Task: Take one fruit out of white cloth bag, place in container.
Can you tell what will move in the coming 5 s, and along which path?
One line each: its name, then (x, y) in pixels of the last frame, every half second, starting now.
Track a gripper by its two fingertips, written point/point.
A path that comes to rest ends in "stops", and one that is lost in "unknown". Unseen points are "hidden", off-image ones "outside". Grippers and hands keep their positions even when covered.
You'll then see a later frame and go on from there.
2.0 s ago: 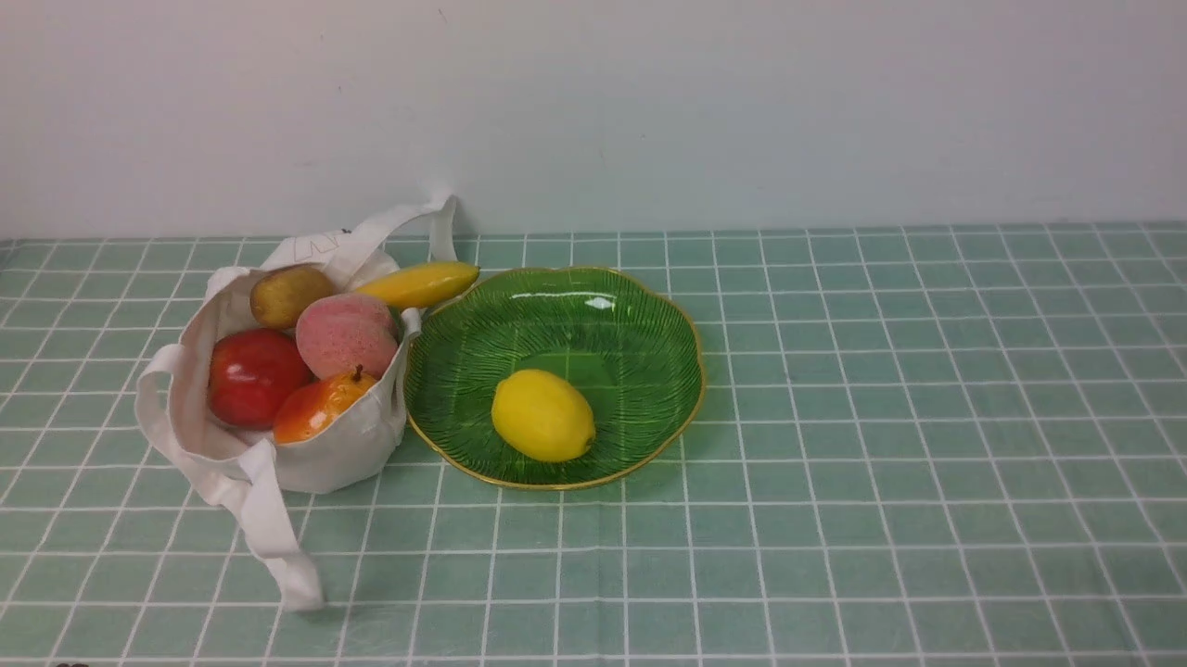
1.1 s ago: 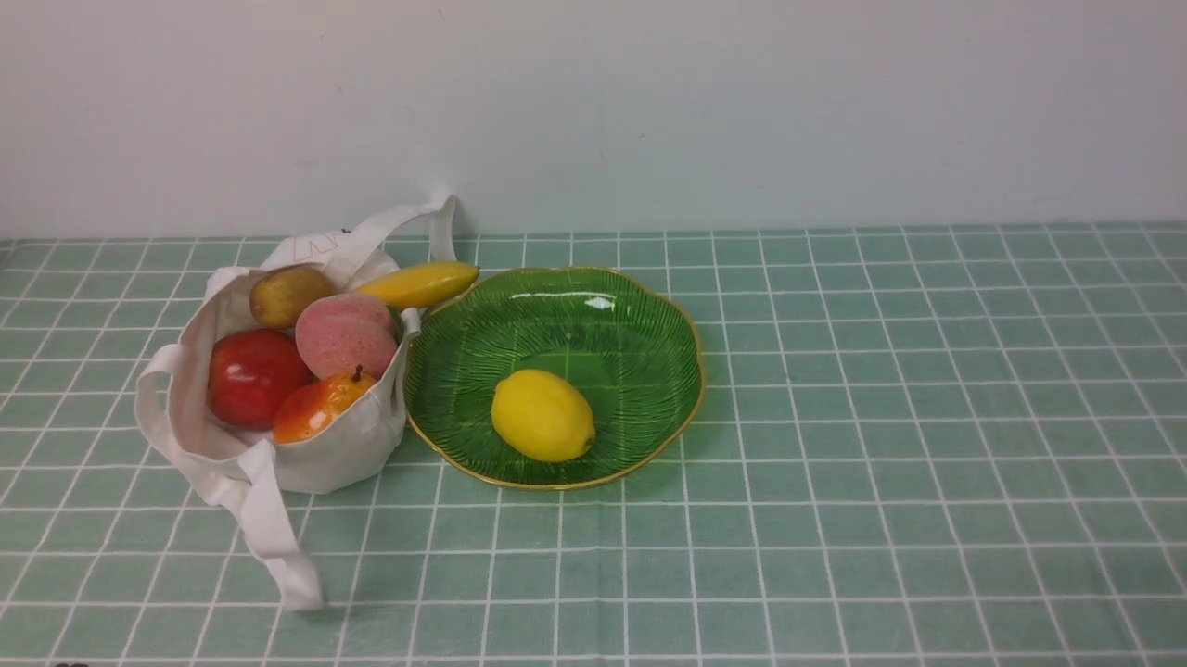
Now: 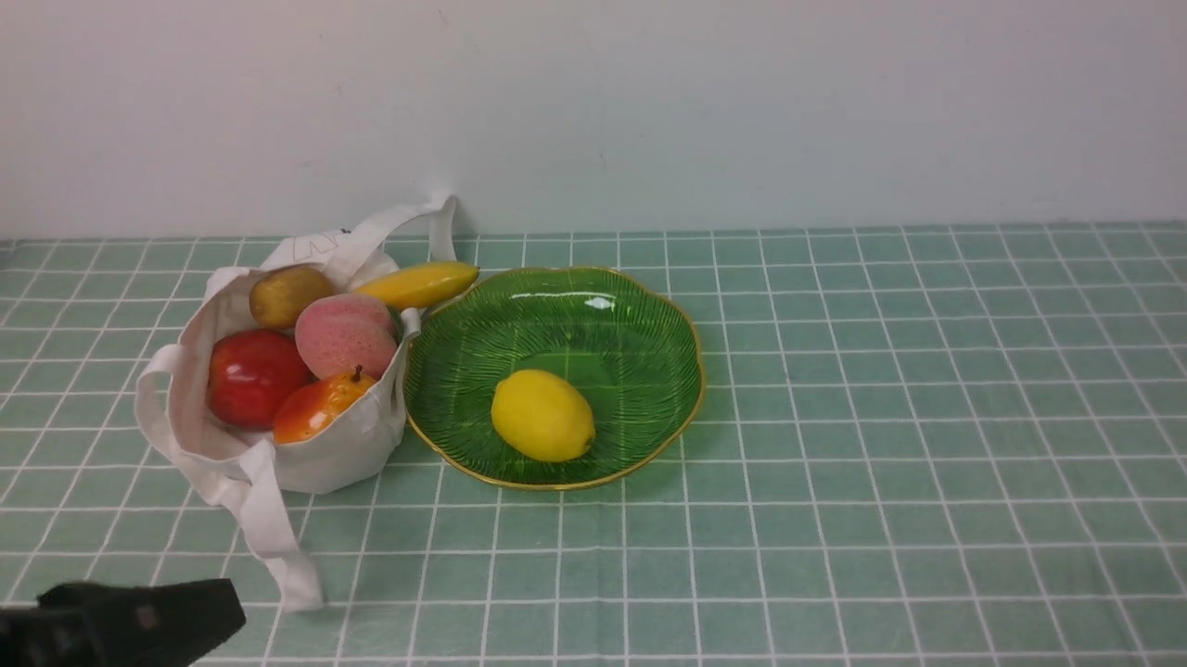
yellow banana: (386, 296) (386, 296) (386, 296) (386, 296) (386, 297) (386, 298) (386, 298) (386, 298) (390, 290) (387, 269) (347, 208)
pink peach: (345, 339) (345, 339) (345, 339) (345, 339) (345, 339) (345, 339) (345, 339) (345, 339) (350, 334) (346, 332) (302, 341)
robot's left gripper: (227, 607)/(227, 607) (281, 360)/(281, 360) (438, 289)/(456, 296) (431, 238)/(494, 279) (446, 273)/(482, 297) (446, 273)/(446, 273) (430, 240)/(463, 261) (419, 260)/(484, 308) (435, 269)/(459, 296) (473, 208)/(500, 237) (402, 91)/(438, 118)

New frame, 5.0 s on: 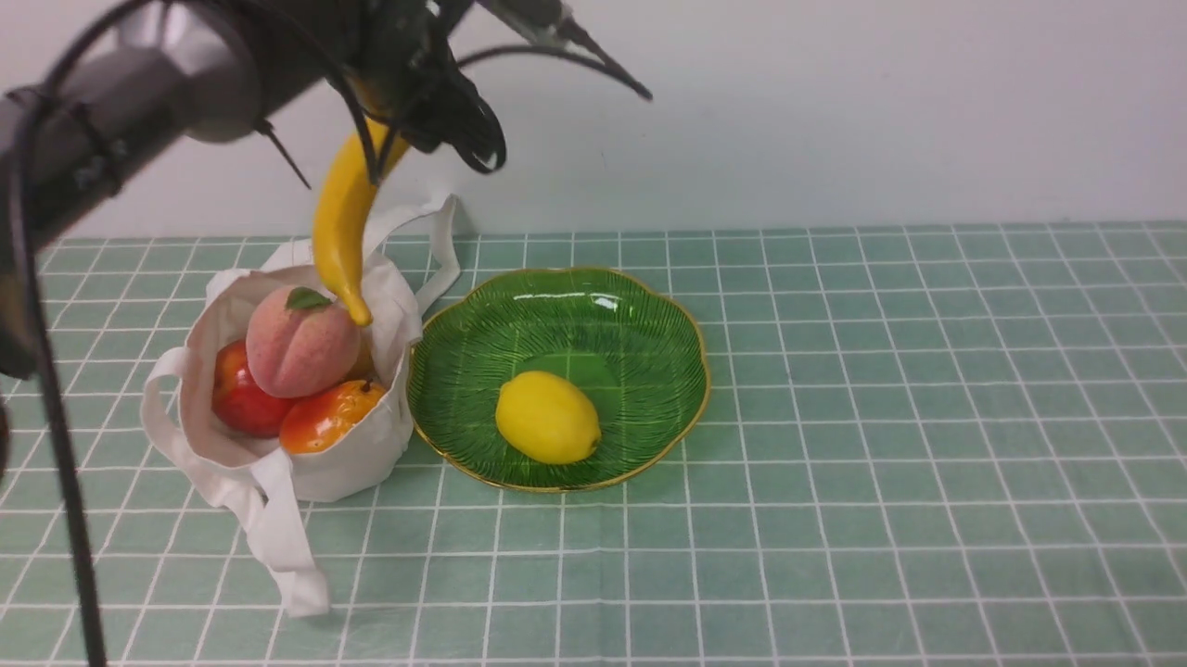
yellow banana: (347, 208) (412, 222) (468, 289) (501, 351) (521, 358) (554, 376) stops
pink peach: (302, 341) (352, 341) stops
robot's left gripper: (402, 91)/(438, 118) (447, 70)/(491, 90) (521, 159)/(551, 187) (585, 253)/(607, 281) (578, 228)/(627, 282) (461, 156)/(461, 156) (55, 383)/(55, 383) outside (35, 609)/(35, 609) (74, 663)/(74, 663) outside

